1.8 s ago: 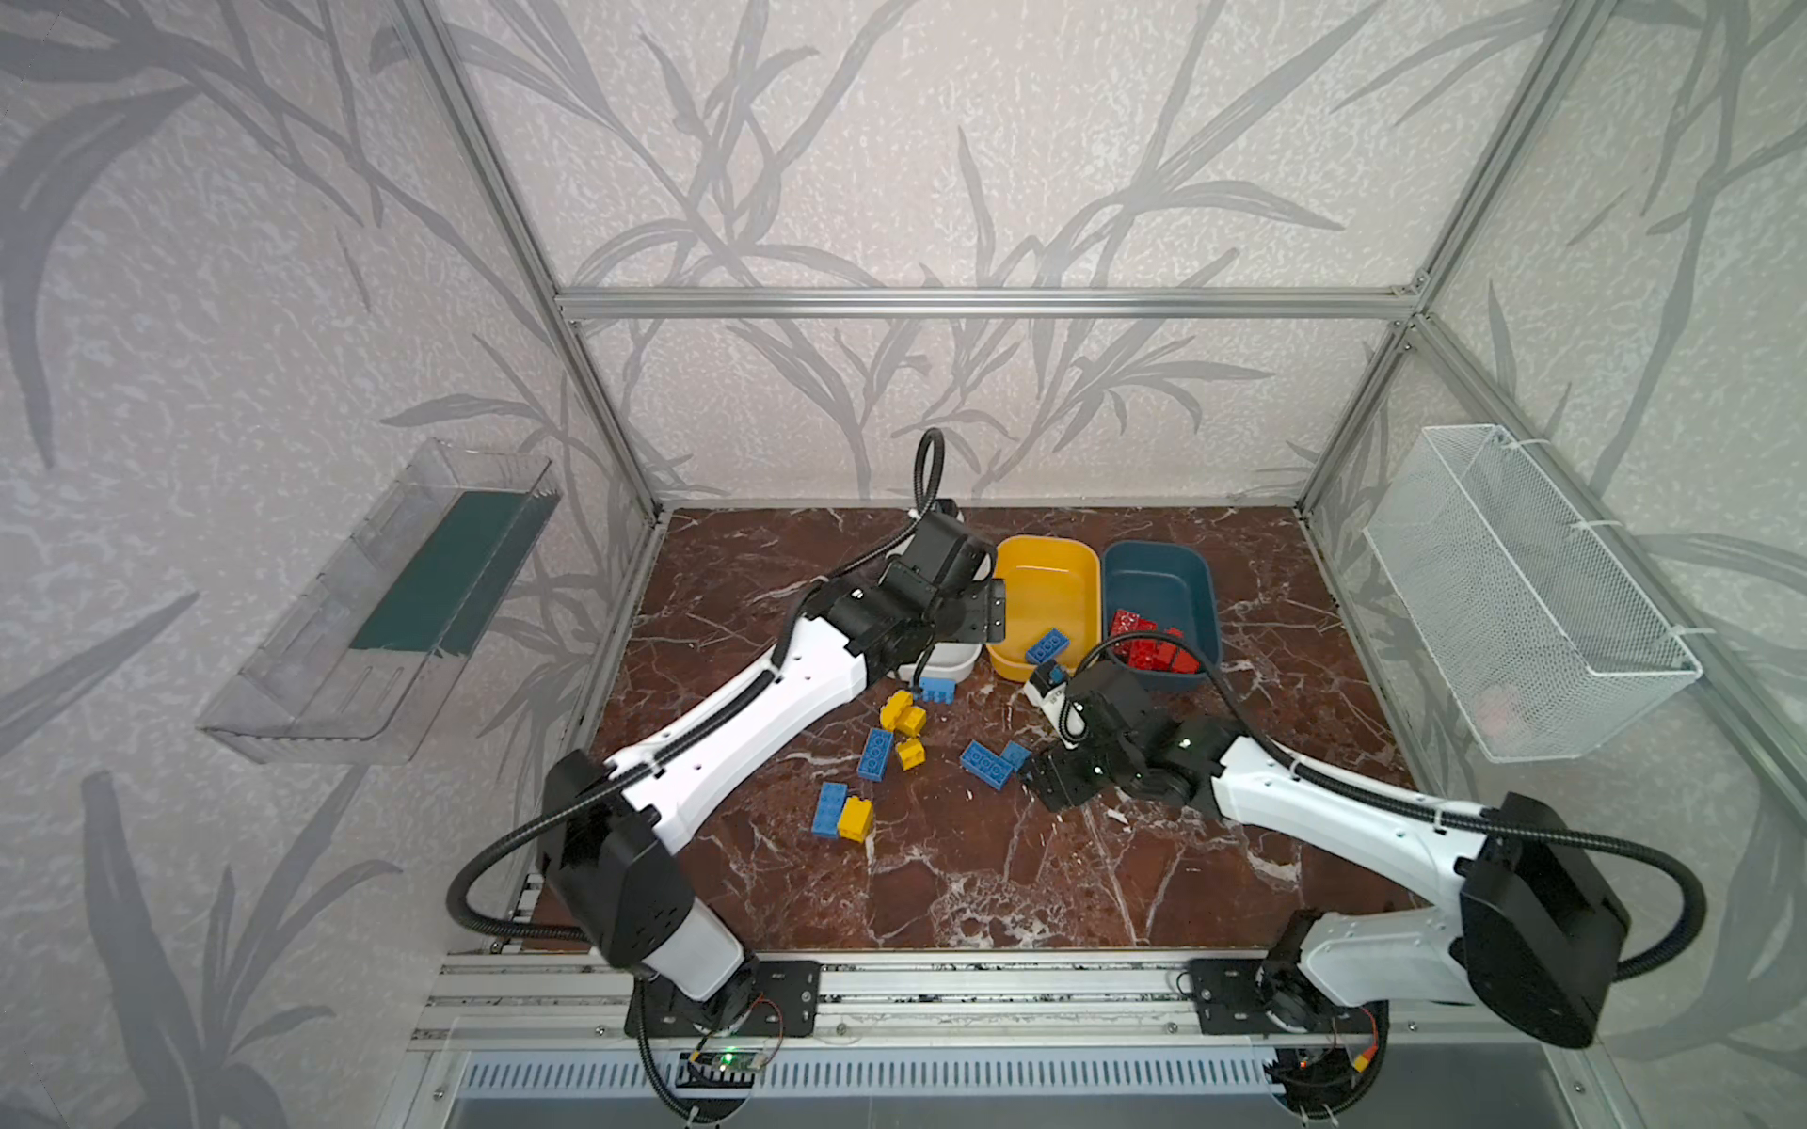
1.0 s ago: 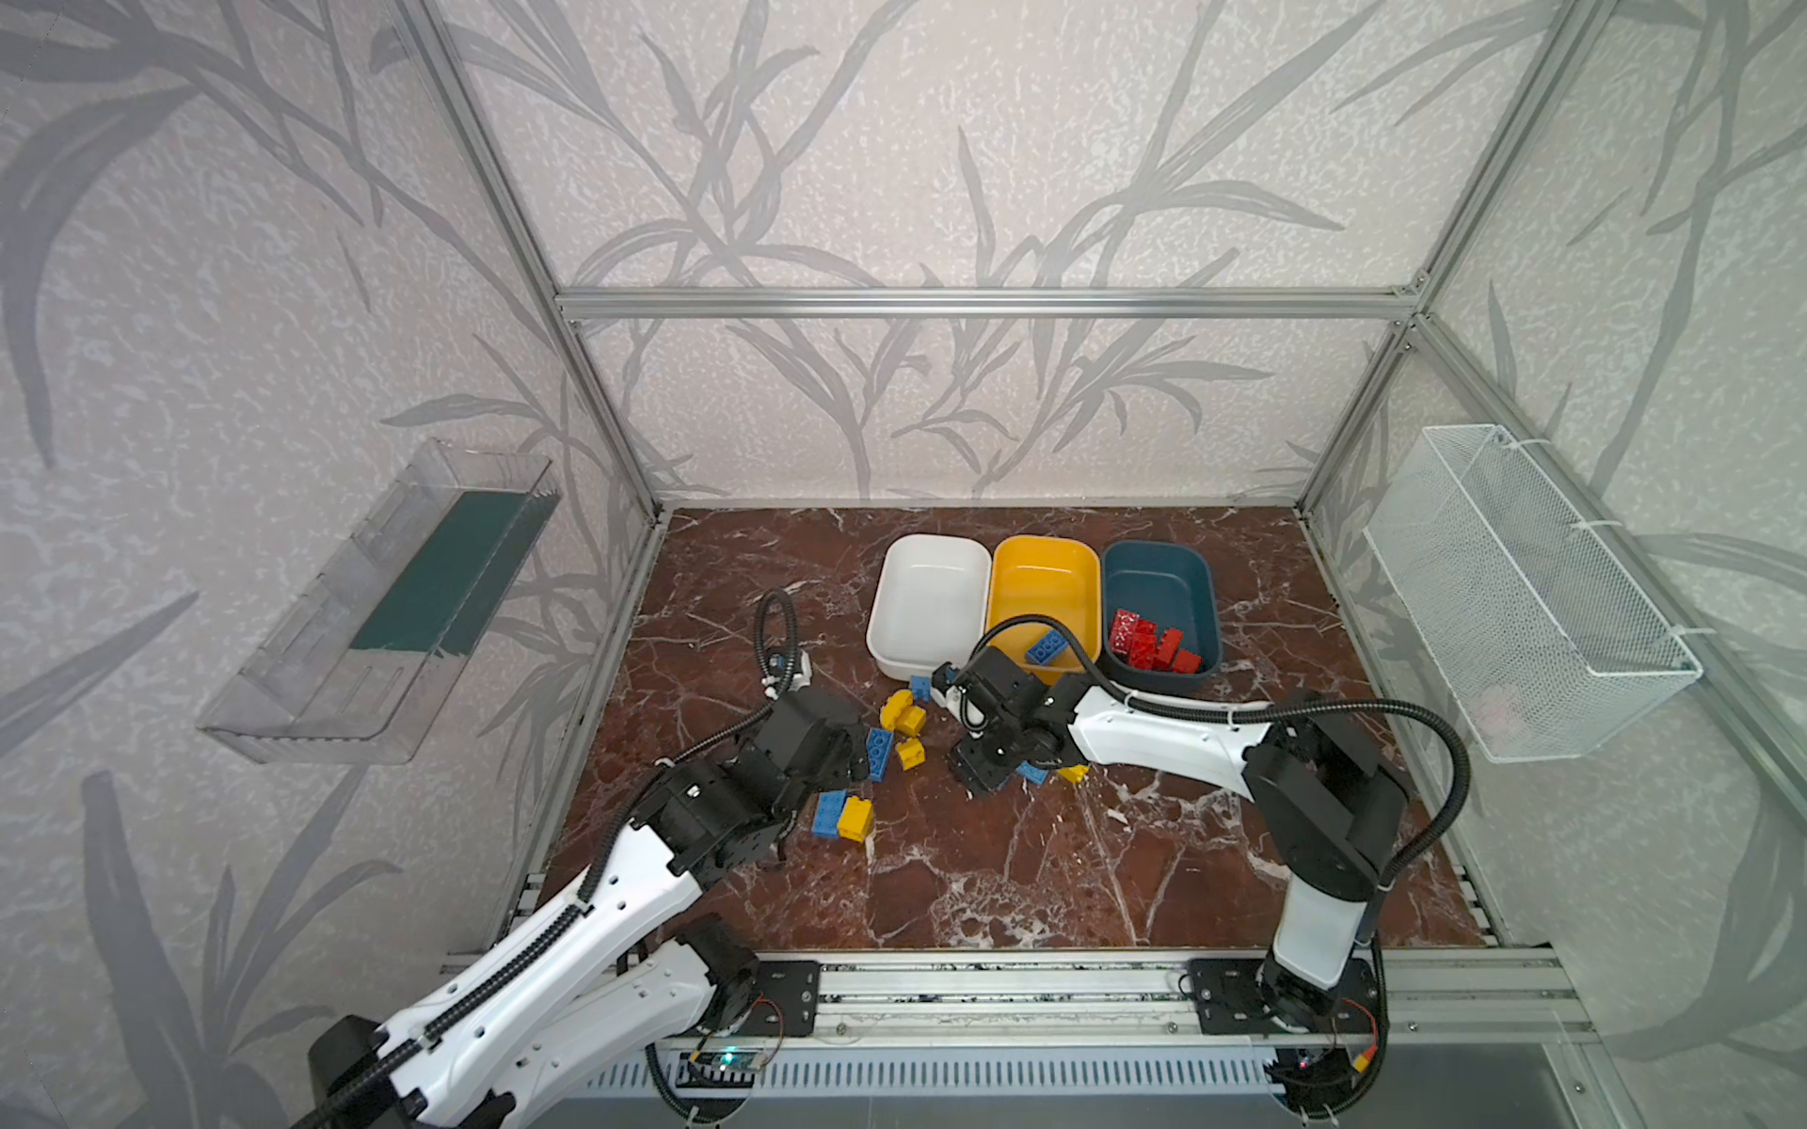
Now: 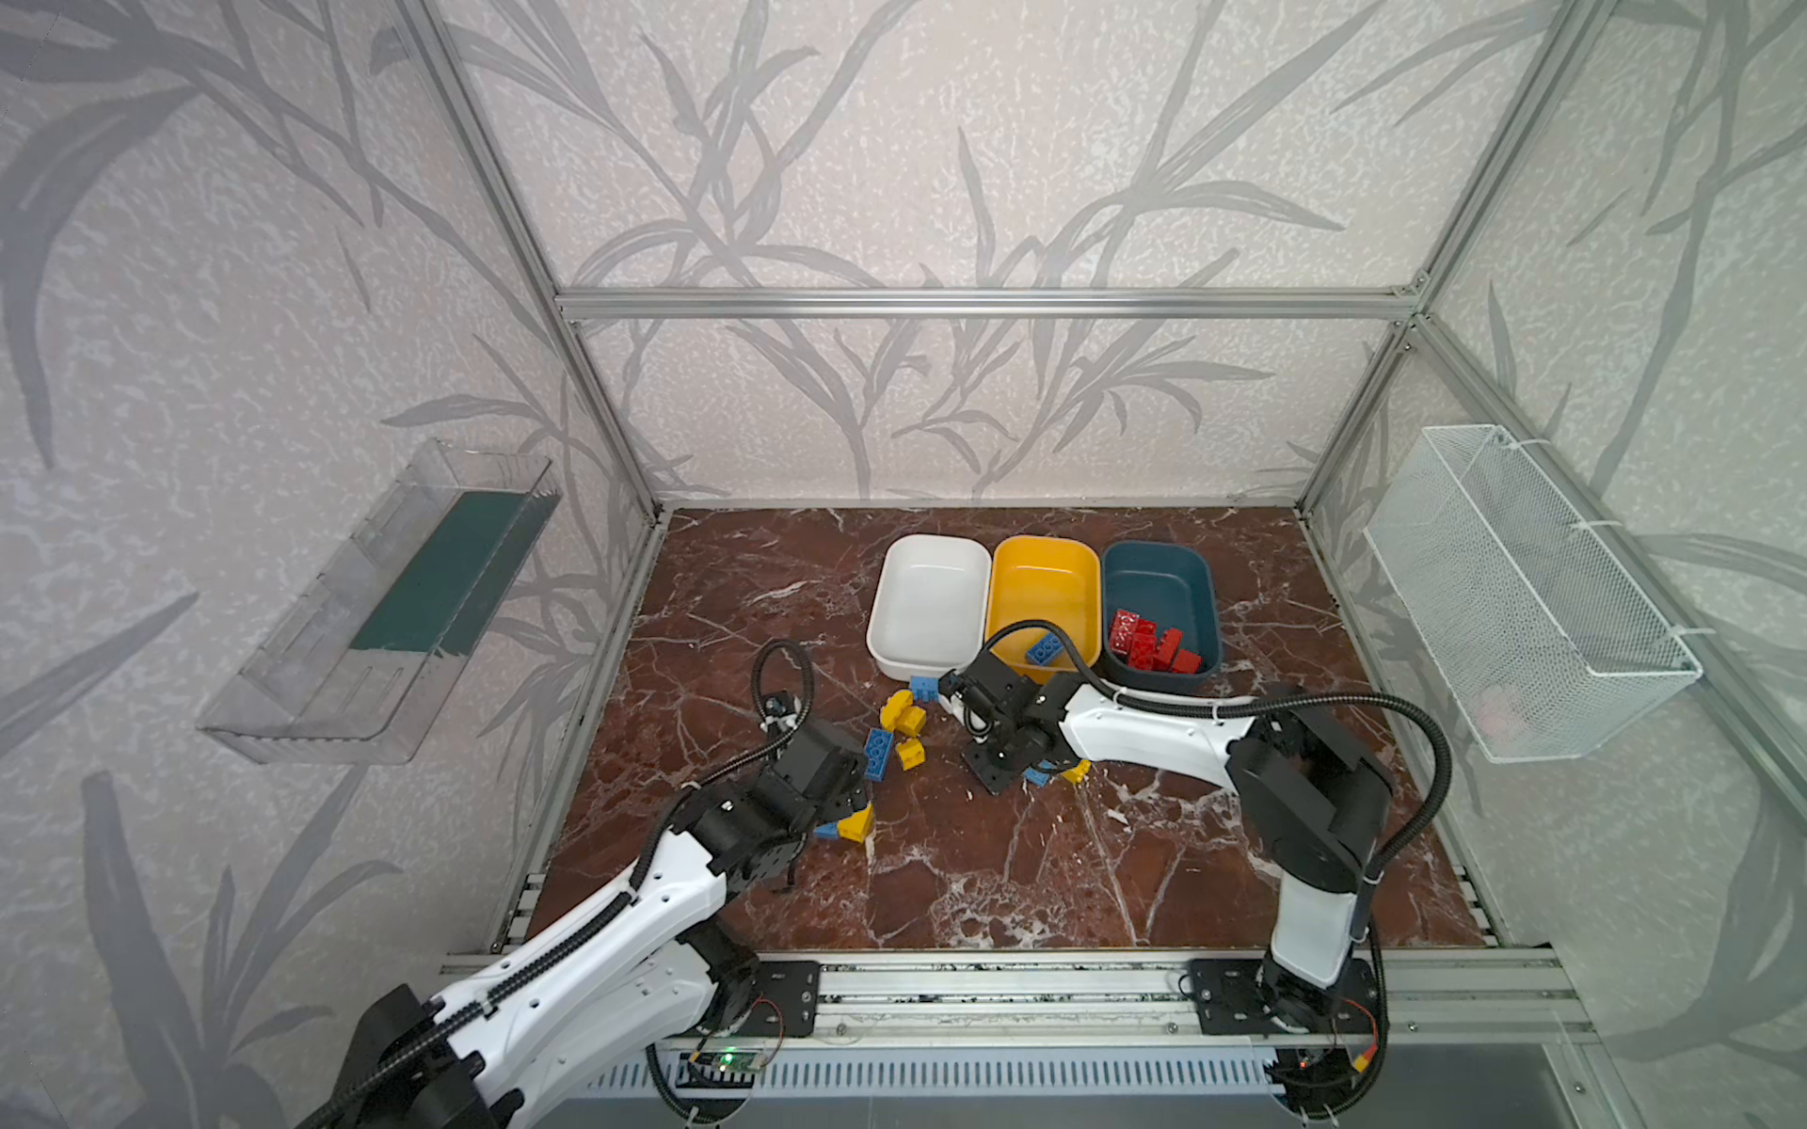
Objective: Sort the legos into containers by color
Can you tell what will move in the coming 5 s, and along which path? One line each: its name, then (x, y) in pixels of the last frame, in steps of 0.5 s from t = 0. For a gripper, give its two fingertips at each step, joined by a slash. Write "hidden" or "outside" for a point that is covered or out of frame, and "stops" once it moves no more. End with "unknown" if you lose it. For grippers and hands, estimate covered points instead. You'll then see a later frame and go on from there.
robot's left gripper: (784, 786)/(848, 767) (783, 793)/(846, 773) (789, 782)/(852, 763) (792, 792)/(854, 775) (804, 800)/(845, 789) (814, 809)/(844, 802) (811, 817)/(850, 808) (833, 809)/(854, 805) (848, 769)/(869, 765) (910, 664)/(932, 662) (989, 599)/(1009, 599)
robot's right gripper: (975, 771)/(991, 757) (967, 711)/(985, 697) (996, 604)/(1016, 599) (1009, 601)/(1041, 597) (1007, 604)/(1047, 600) (1019, 617)/(1060, 613) (1024, 625)/(1065, 621) (1041, 644)/(1083, 640) (1052, 678)/(1094, 673) (1052, 707)/(1092, 698) (1064, 734)/(1104, 723)

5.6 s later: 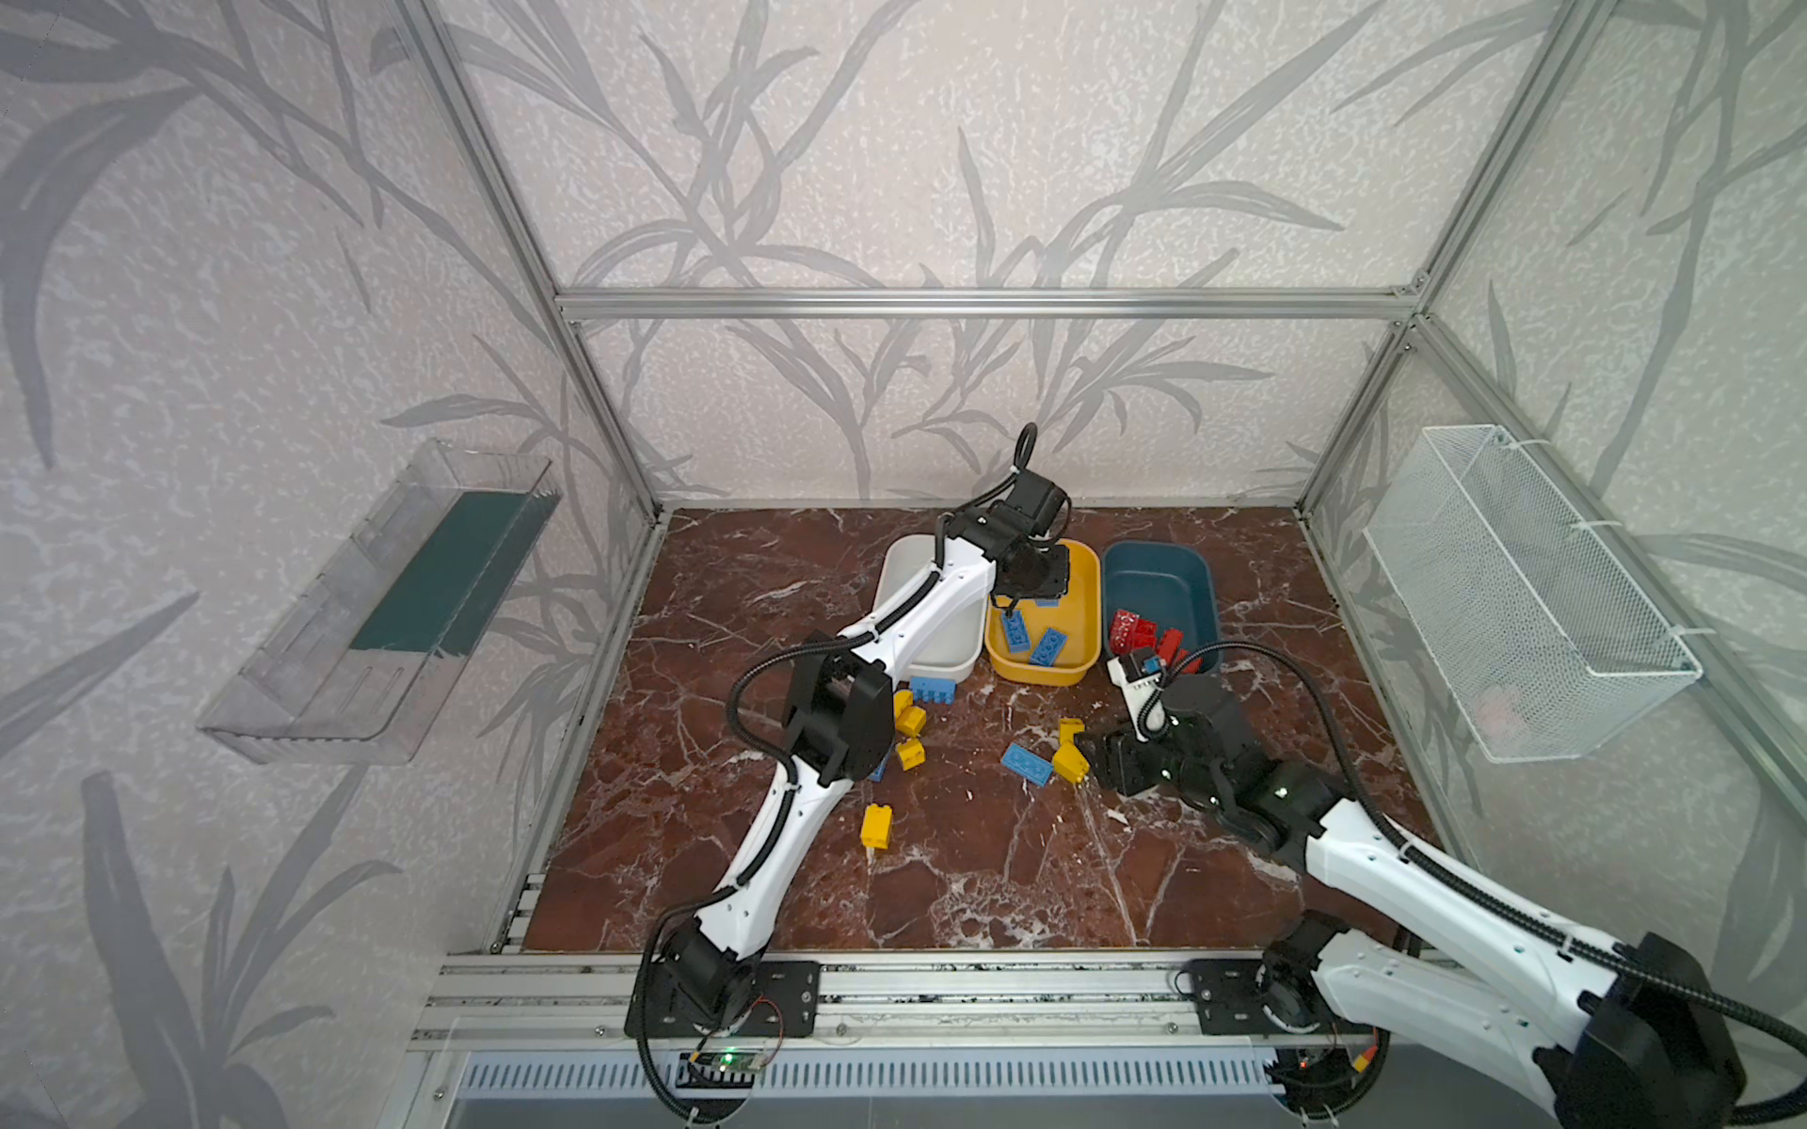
blue lego brick: (1028, 762) (1028, 762) (1028, 762) hidden hidden hidden hidden (985, 682) hidden (1016, 604) (1020, 604)
robot's left gripper: (1046, 584)/(1065, 583) (1039, 584)/(1076, 584) (1003, 582)/(1050, 581) (916, 630)/(983, 621) (848, 733)/(916, 721) (829, 745)/(896, 731) (815, 751)/(883, 736) (803, 776)/(871, 760) stops
robot's right gripper: (1075, 740)/(1116, 724) (1076, 748)/(1117, 731) (1056, 764)/(1101, 740) (1022, 759)/(1067, 727) (1011, 770)/(1048, 740) (1010, 773)/(1033, 752) (1014, 771)/(1030, 757) (982, 693)/(999, 681) (1012, 587)/(1032, 585) (1000, 571)/(1035, 569) (1008, 594)/(1047, 591)

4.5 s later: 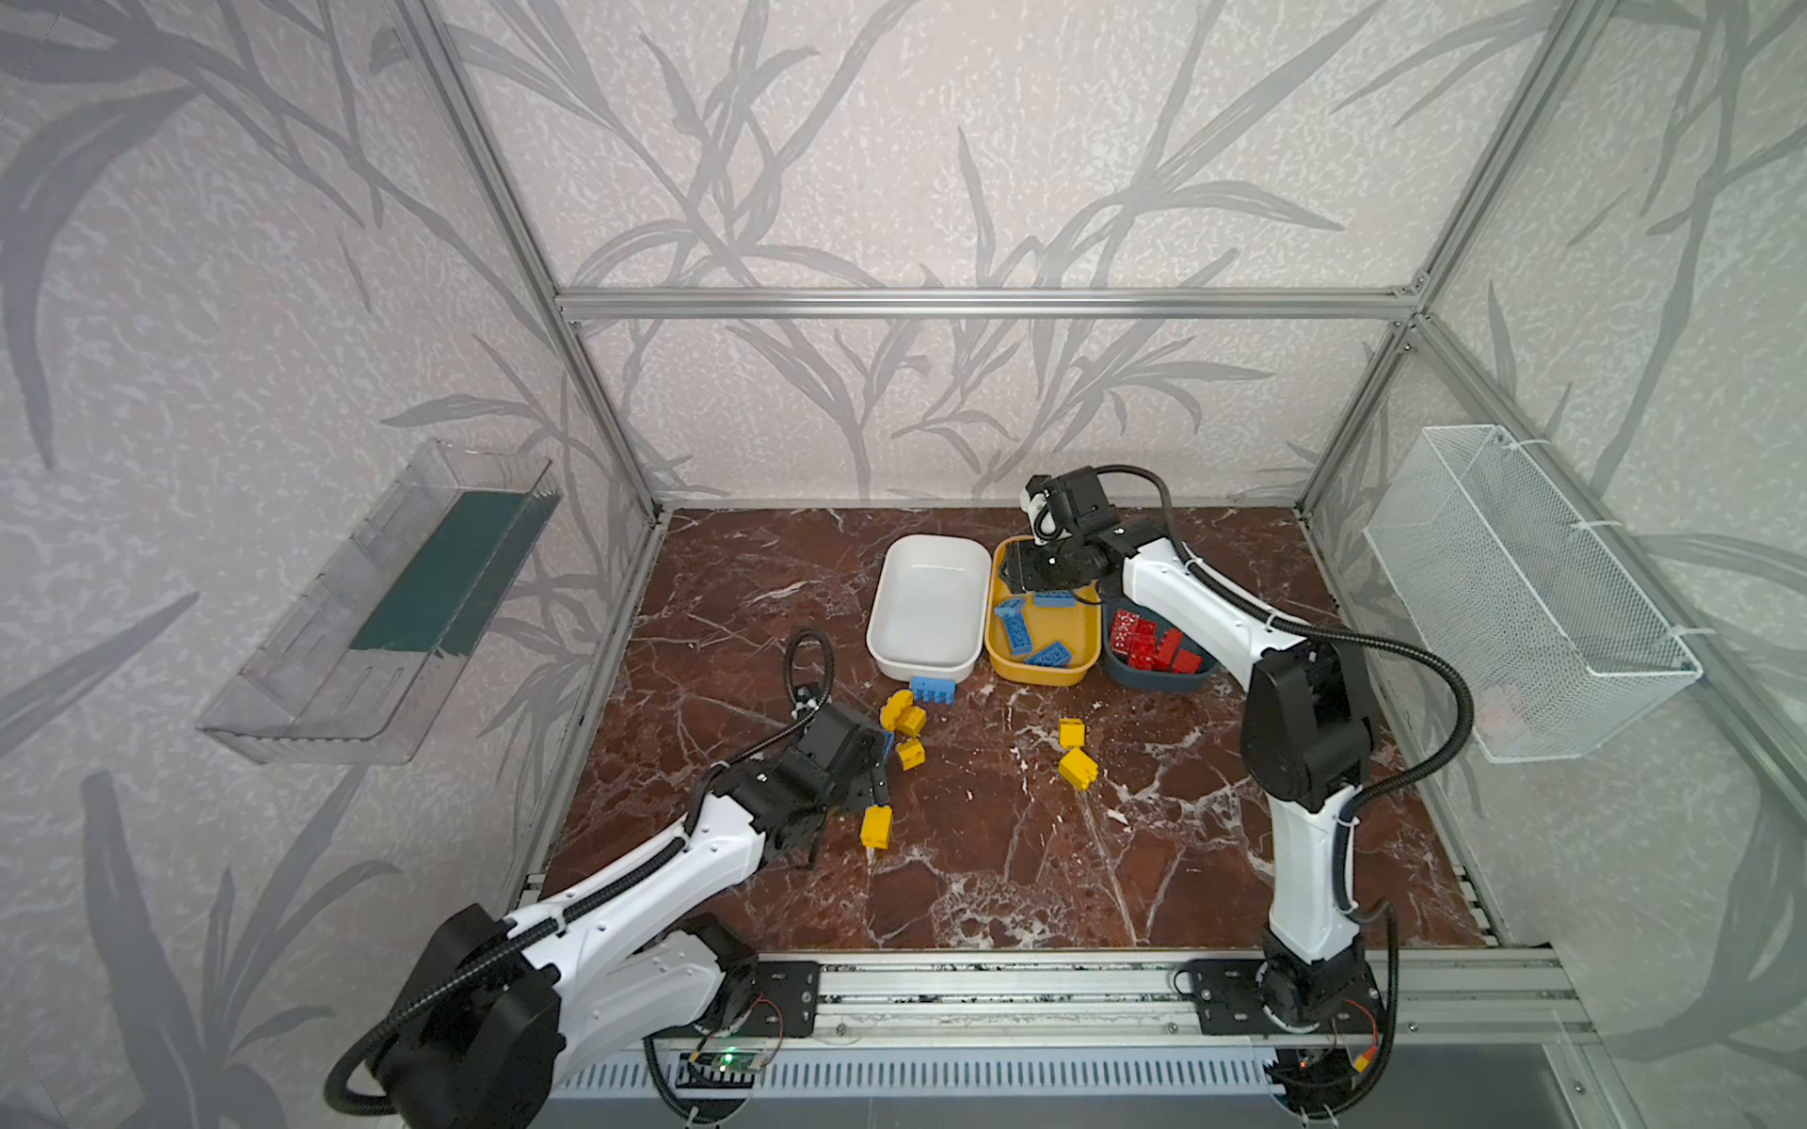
blue lego brick: (875, 754) hidden hidden hidden hidden hidden hidden hidden (1050, 627) stops
robot's left gripper: (810, 780)/(874, 765) (818, 773)/(877, 759) (841, 761)/(884, 753) (859, 752)/(879, 748) (863, 736)/(884, 732) (893, 663)/(914, 659) (967, 602)/(988, 600) (1029, 578)/(1049, 578) (1040, 592)/(1076, 593) (1005, 606)/(1060, 610) (921, 640)/(981, 638)
robot's right gripper: (1000, 571)/(1036, 569) (1010, 597)/(1049, 594) (1040, 616)/(1081, 613) (1055, 639)/(1095, 635) (1056, 673)/(1096, 668) (1074, 698)/(1114, 693) (1083, 712)/(1125, 709) (1090, 727)/(1133, 722) (1094, 739)/(1138, 733) (1083, 747)/(1132, 737) (1010, 751)/(1073, 732)

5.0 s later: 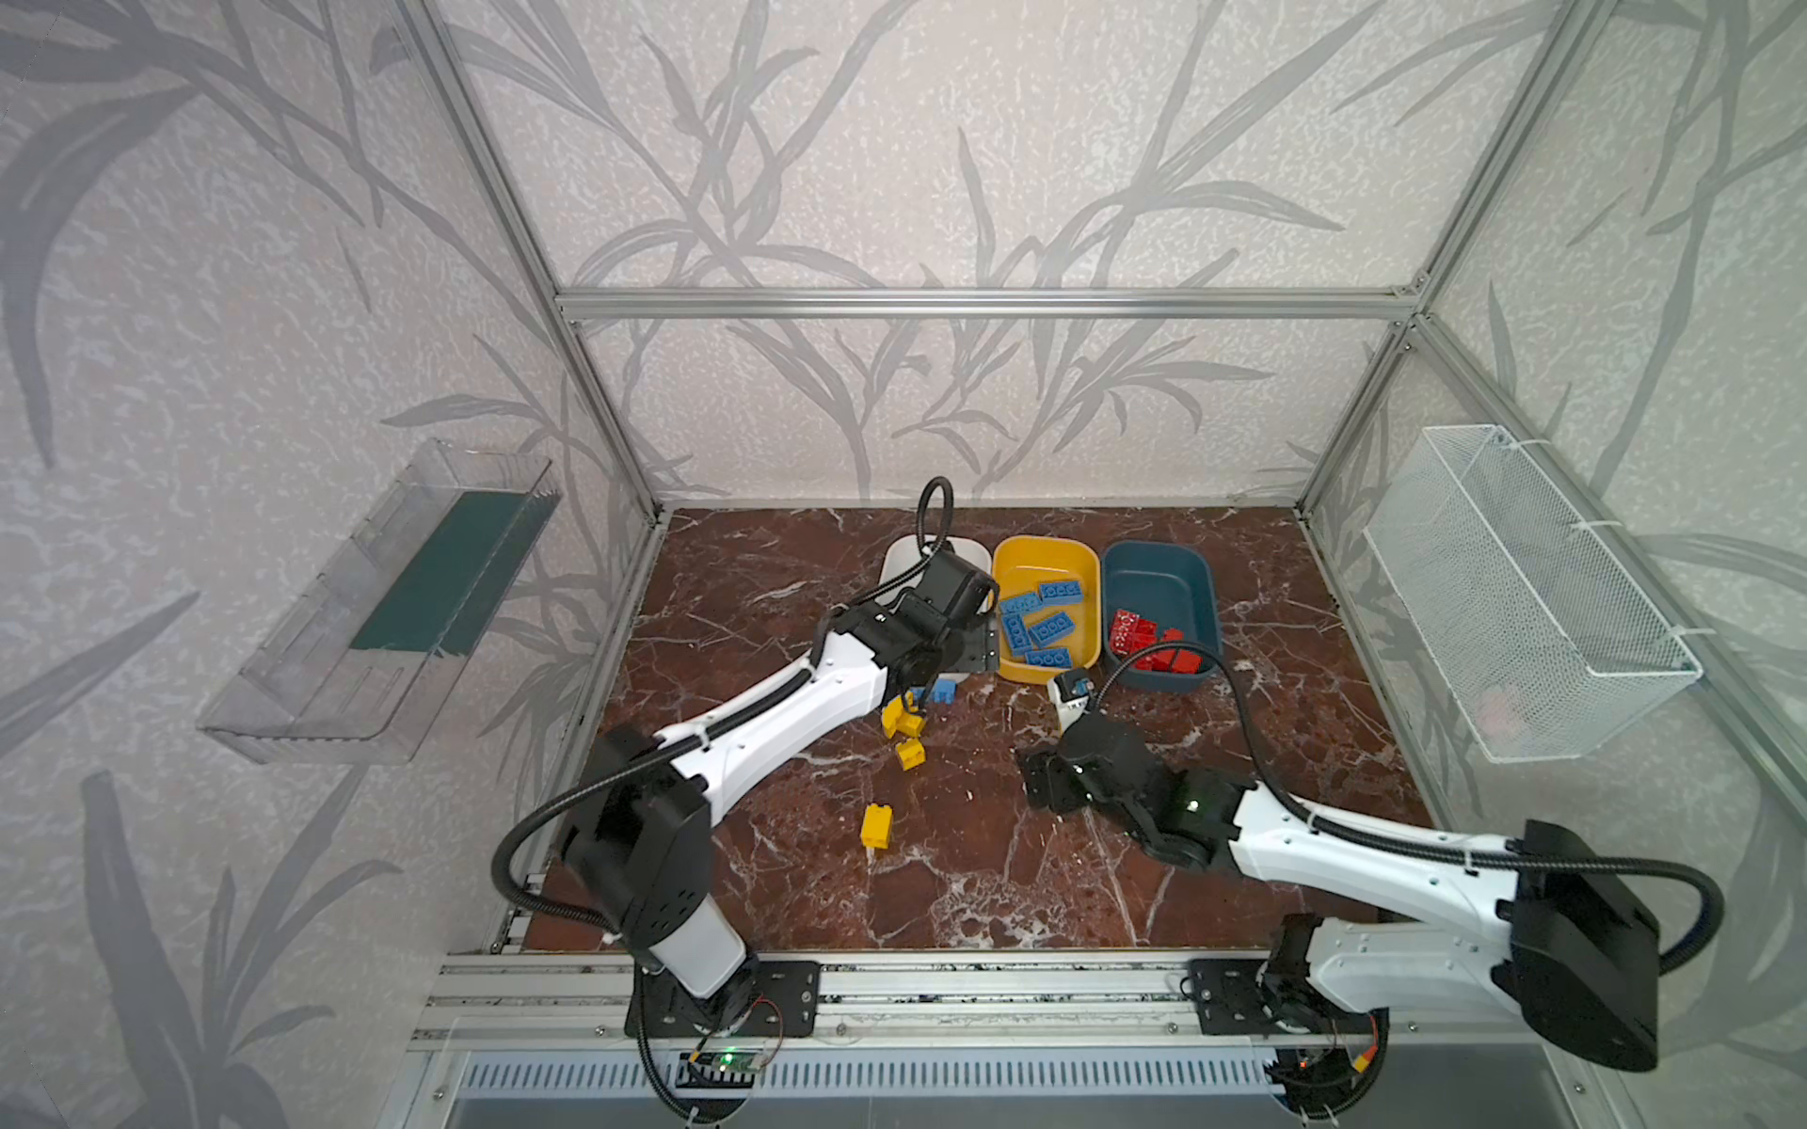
blue lego brick: (932, 689) (932, 689) (932, 689) hidden hidden hidden hidden (861, 681) (858, 686) hidden (867, 689)
long yellow lego brick: (895, 708) hidden hidden (888, 714) (880, 711) (863, 708) (857, 709) (849, 714) stops
robot's left gripper: (928, 639)/(988, 637) (806, 669)/(878, 659) (741, 709)/(817, 697) (728, 728)/(805, 717) stops
robot's right gripper: (1018, 752)/(1079, 733) (922, 712)/(993, 709) (919, 702)/(989, 705) (918, 691)/(984, 694) (902, 690)/(967, 690) (889, 689)/(948, 687) (871, 694)/(916, 686) (859, 706)/(889, 694) (856, 695)/(892, 676) (847, 699)/(867, 684) (859, 704)/(871, 694)

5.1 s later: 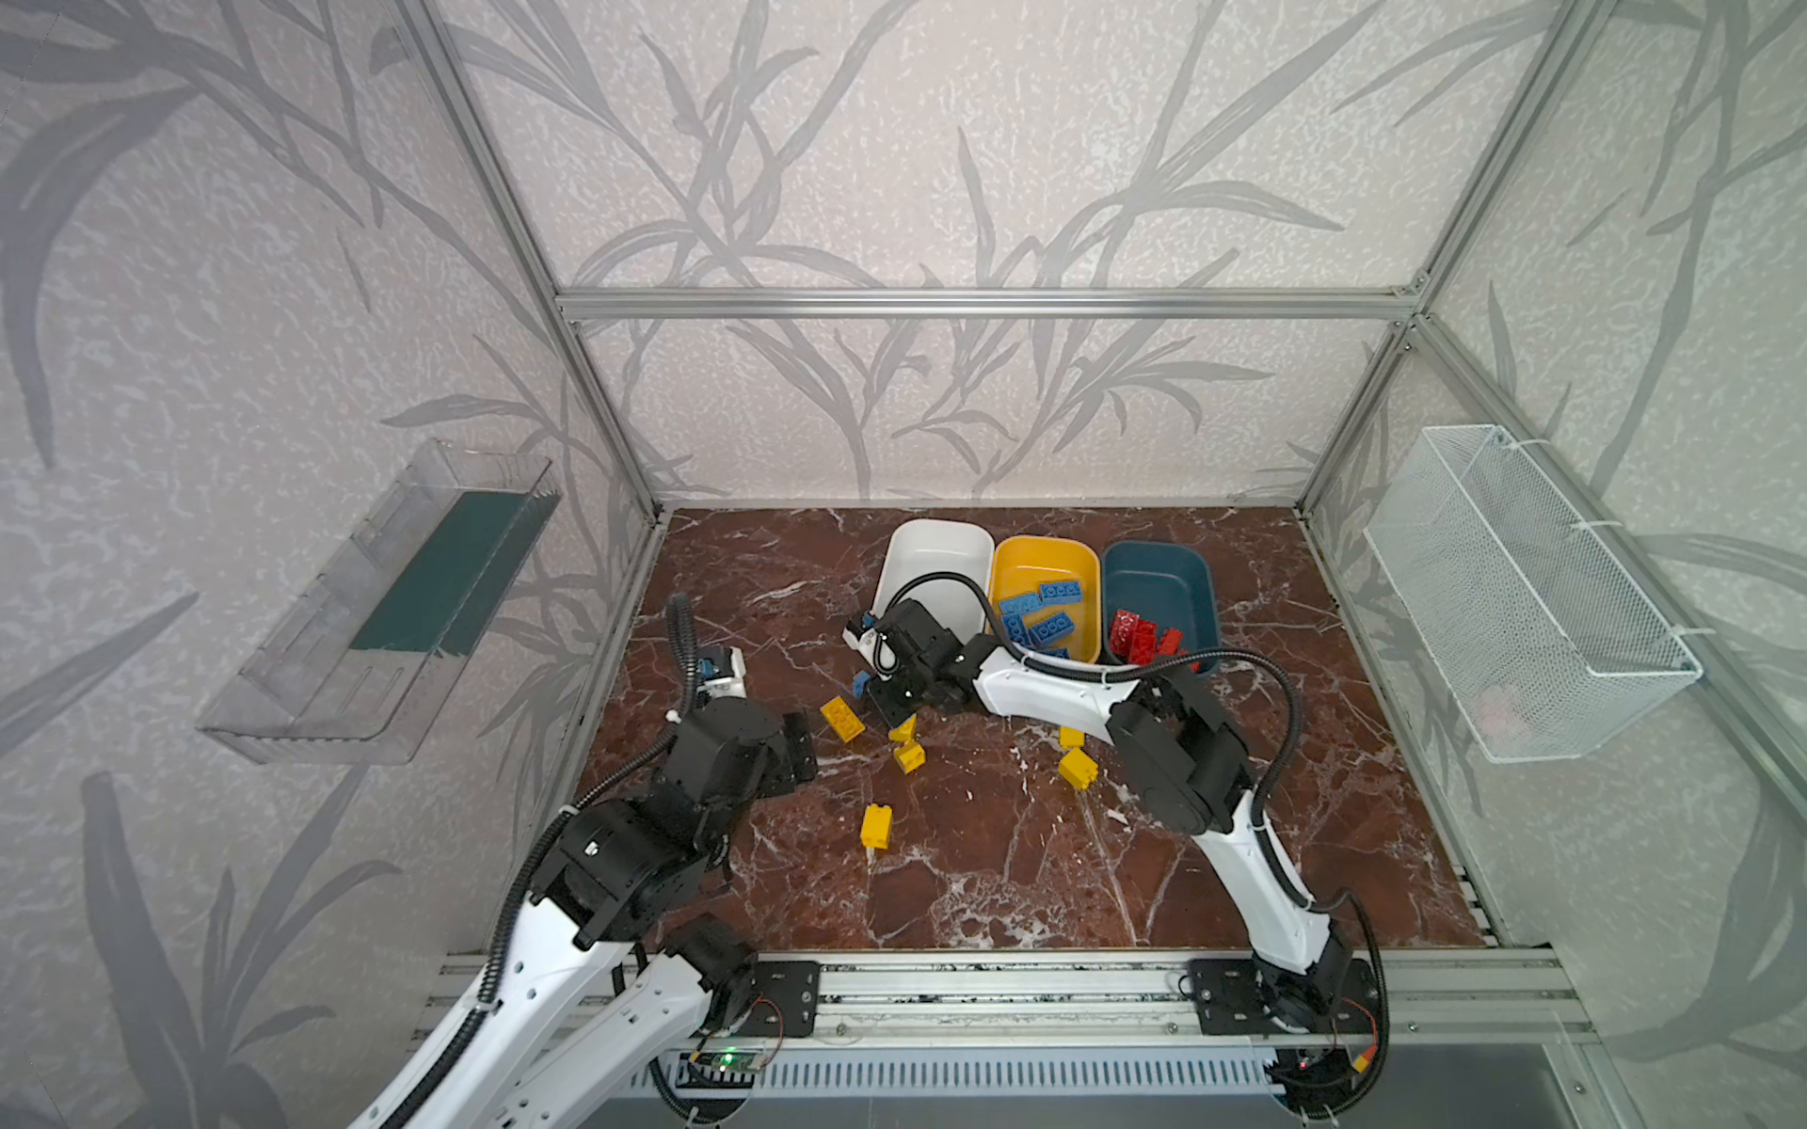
blue lego brick: (867, 689) (949, 598) (1023, 604) (1025, 633) stops
robot's left gripper: (728, 728)/(805, 715) (745, 725)/(820, 713) (792, 727)/(861, 716) (820, 749)/(885, 740) (864, 767)/(922, 763) (893, 769)/(945, 768) (916, 759)/(951, 758) (922, 745)/(957, 745) (929, 743)/(951, 744) (950, 652)/(971, 652) (939, 596)/(959, 595)
robot's right gripper: (861, 702)/(873, 692) (938, 613)/(952, 608) (1024, 609)/(1038, 608) (1027, 602)/(1063, 603) (1056, 640)/(1094, 640) (1073, 659)/(1112, 658) (1074, 659)/(1113, 658) (1073, 658)/(1111, 658) (1070, 661)/(1108, 660) (1069, 666)/(1107, 666) (1099, 707)/(1143, 709)

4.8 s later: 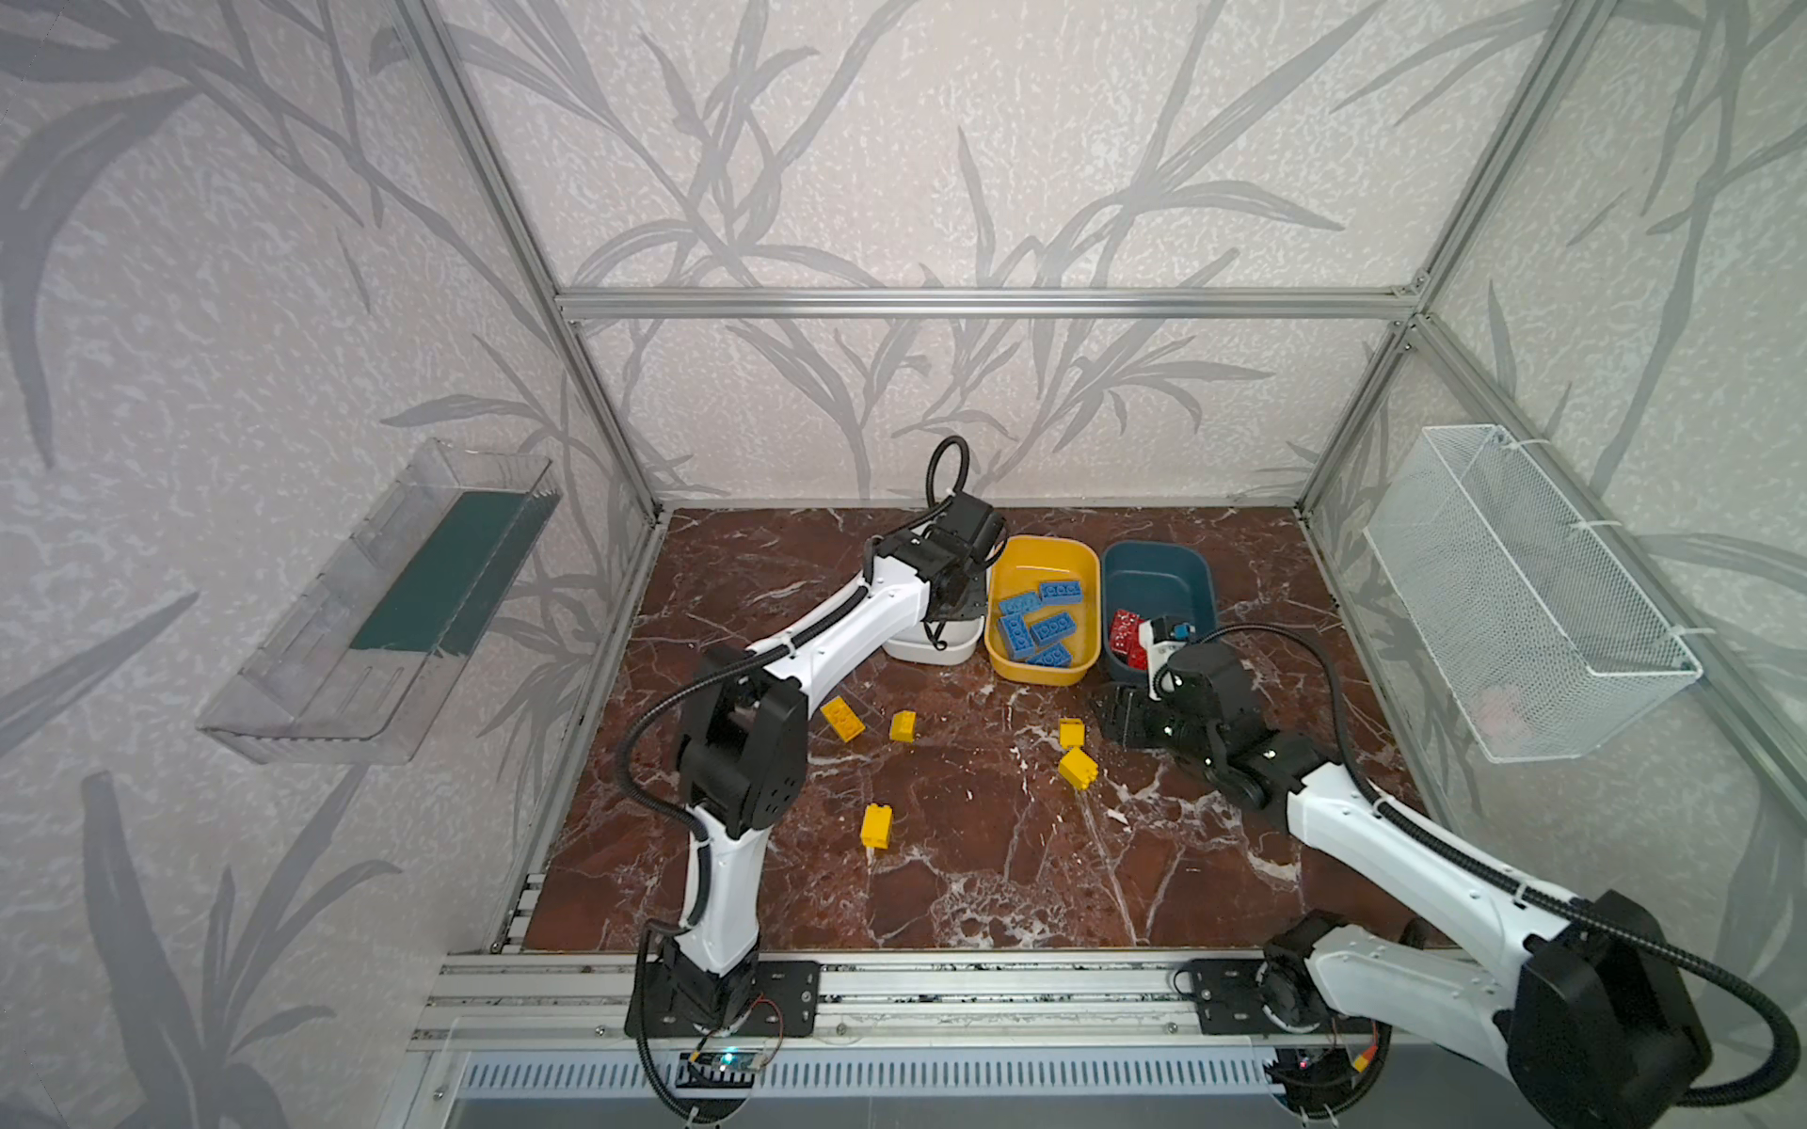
small yellow lego brick: (1070, 734) (1070, 734) (1070, 734) hidden hidden hidden hidden hidden hidden (943, 632) hidden
robot's left gripper: (940, 600)/(962, 600) (933, 583)/(955, 583) (906, 601)/(955, 600) (895, 626)/(955, 621) (876, 684)/(939, 684) (842, 720)/(907, 724) (816, 774)/(880, 771) (824, 791)/(885, 786) (837, 808)/(898, 803) (844, 813)/(903, 810) (856, 820)/(900, 818)
robot's right gripper: (1090, 695)/(1133, 697) (1105, 723)/(1153, 725) (1080, 735)/(1137, 736) (1055, 722)/(1112, 726) (1051, 726)/(1095, 730) (1059, 727)/(1082, 728) (1032, 707)/(1054, 704) (952, 629)/(973, 622) (922, 604)/(943, 598) (918, 603)/(952, 595) (934, 615)/(973, 606)

